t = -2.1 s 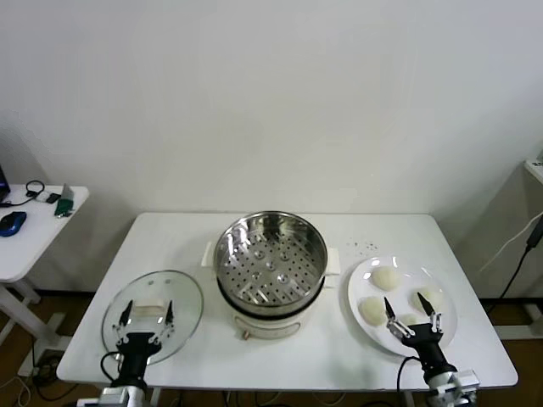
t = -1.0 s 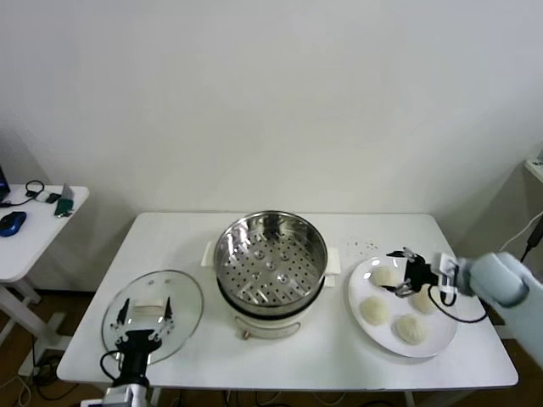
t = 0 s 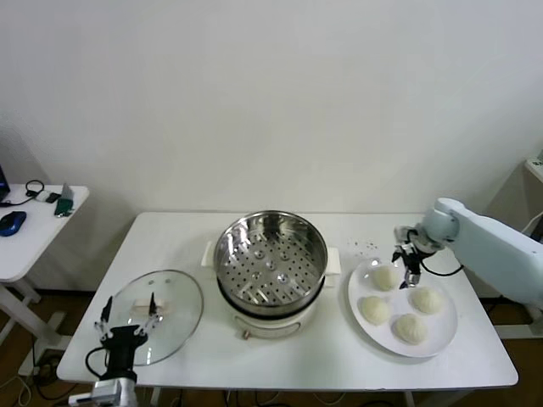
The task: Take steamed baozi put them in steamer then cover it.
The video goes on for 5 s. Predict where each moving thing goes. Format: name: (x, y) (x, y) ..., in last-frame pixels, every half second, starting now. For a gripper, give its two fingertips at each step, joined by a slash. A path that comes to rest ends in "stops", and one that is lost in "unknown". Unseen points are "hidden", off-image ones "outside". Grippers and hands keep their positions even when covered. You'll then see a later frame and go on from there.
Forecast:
white baozi: (386, 277) (385, 277) (384, 276) (377, 245) (354, 221) (307, 207) (272, 231) (273, 241) stops
robot's left gripper: (112, 295)/(153, 291) (106, 296)/(147, 292) (105, 298)/(146, 293) (104, 299)/(145, 294) (102, 301)/(144, 296) (101, 305)/(143, 300) (99, 306)/(142, 301) (98, 303)/(141, 297) (98, 303)/(141, 297) stops
robot's right gripper: (394, 265)/(401, 292) (387, 268)/(395, 293) (388, 267)/(395, 289) (379, 236)/(391, 257) (338, 198)/(361, 214) (284, 209)/(311, 215) (263, 234)/(290, 235) (262, 242)/(292, 242) (268, 230)/(299, 233) (307, 206)/(333, 227) (373, 227)/(384, 257)

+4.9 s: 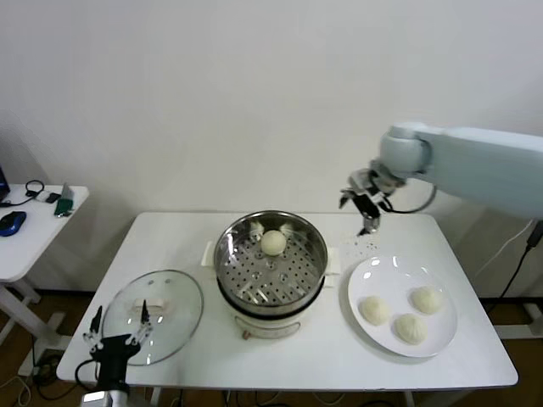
white baozi: (374, 310) (374, 310) (374, 310) (374, 307) (375, 291) (376, 275) (354, 231) (298, 218) (263, 245) (250, 267) (248, 269)
robot's left gripper: (102, 304)/(145, 298) (99, 309)/(142, 303) (96, 314)/(139, 307) (96, 315)/(139, 309) (97, 315)/(141, 308) (100, 316)/(143, 309) (108, 311)/(150, 305) (109, 311)/(151, 305) (105, 313)/(148, 308) stops
robot's right gripper: (363, 218)/(376, 248) (383, 269)/(394, 300) (380, 292)/(390, 322) (375, 299)/(385, 329) (376, 299)/(384, 324) (377, 265)/(382, 288) (347, 204)/(350, 228) (290, 209)/(294, 234) (262, 247)/(267, 271) (252, 259)/(257, 283) (249, 254)/(256, 284)

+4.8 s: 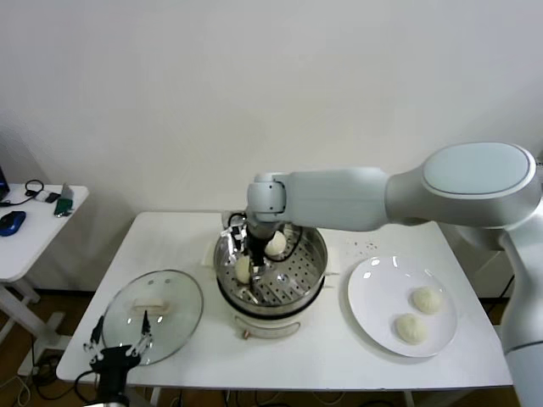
white baozi: (411, 328) (411, 328) (411, 328) (411, 328) (411, 328) (411, 328) (406, 320) (383, 285) (361, 250) (319, 233) (300, 255)
robot's right gripper: (249, 257)/(256, 285) (257, 245)/(265, 274) (321, 233)/(333, 263) (387, 266)/(400, 298) (408, 302)/(421, 334) (410, 315)/(423, 347) (410, 316)/(421, 344) (401, 292)/(415, 318) (364, 235)/(389, 253) (302, 233)/(331, 240) (273, 273)/(302, 273)

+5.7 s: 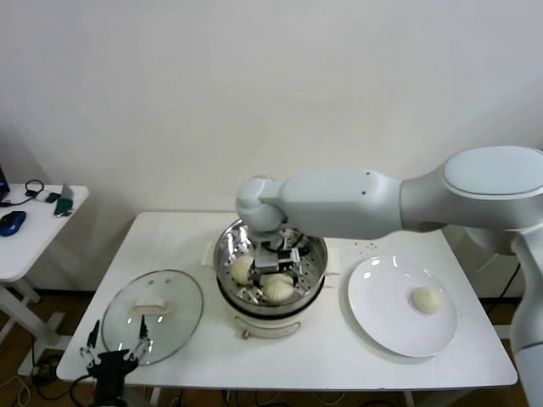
white baozi: (427, 299) (427, 299) (427, 299) (427, 299) (427, 299) (426, 299) (426, 298) (411, 273) (370, 221) (335, 215) (305, 240)
robot's left gripper: (100, 318)/(144, 313) (102, 316)/(146, 310) (106, 314)/(150, 310) (103, 315)/(147, 310) (105, 319)/(148, 315) (104, 321)/(147, 316) (104, 321)/(147, 316) (107, 318)/(151, 314) (116, 313)/(159, 309) (121, 308)/(164, 306) (121, 305)/(164, 302)
robot's right gripper: (264, 287)/(298, 284) (274, 259)/(309, 261) (333, 224)/(357, 248) (398, 248)/(411, 277) (423, 280)/(434, 309) (426, 286)/(436, 315) (428, 289)/(438, 315) (419, 271)/(426, 295) (377, 207)/(380, 231) (324, 194)/(328, 219) (305, 230)/(311, 255)

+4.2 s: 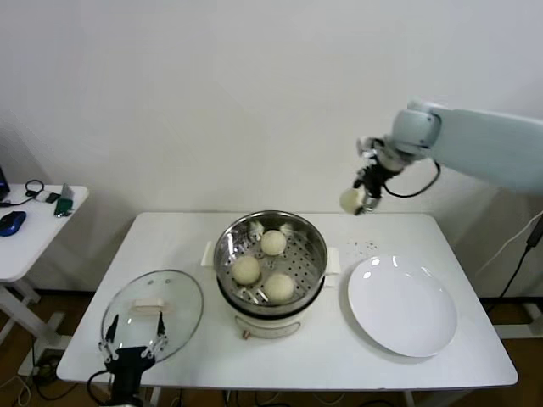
white baozi: (354, 200) (323, 225) (299, 248) (302, 260) stops
robot's left gripper: (119, 313)/(162, 310) (122, 309)/(165, 306) (120, 304)/(163, 302) (119, 305)/(162, 303) (120, 304)/(162, 303) (118, 298)/(161, 298) (126, 296)/(168, 300) (130, 293)/(167, 307) (145, 288)/(159, 310) (145, 285)/(153, 307) (145, 278)/(152, 298)
robot's right gripper: (354, 191)/(357, 215) (312, 208)/(317, 233) (304, 239)/(310, 264) (306, 246)/(313, 274) (306, 237)/(313, 266) (301, 209)/(304, 241) (318, 179)/(302, 207) (377, 188)/(349, 201) (430, 232)/(398, 235) (447, 254)/(415, 256) (452, 264)/(419, 266)

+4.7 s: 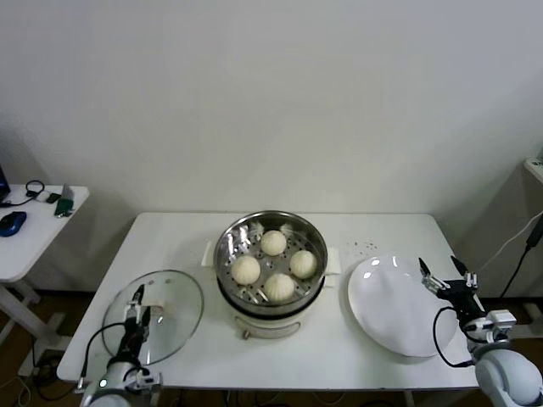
glass lid with cream handle: (153, 317) (151, 314) (149, 311) (143, 304) (123, 283) (130, 254) (200, 237) (253, 244) (271, 253) (271, 258) (271, 258)
robot's left gripper: (145, 283)/(152, 305) (146, 275)/(152, 294) (150, 279)/(152, 285) (144, 273)/(145, 275) (112, 256)/(113, 258) (119, 218)/(121, 220) (194, 200)/(195, 202) (254, 210)/(254, 212) (268, 217)/(268, 220) (268, 222)/(268, 224) (269, 224)/(269, 227)
robot's right gripper: (450, 259)/(417, 261) (451, 265)/(418, 268) (447, 266)/(415, 269) (449, 265)/(417, 269) (446, 262)/(414, 268) (432, 260)/(401, 266) (424, 262)/(394, 269) stops

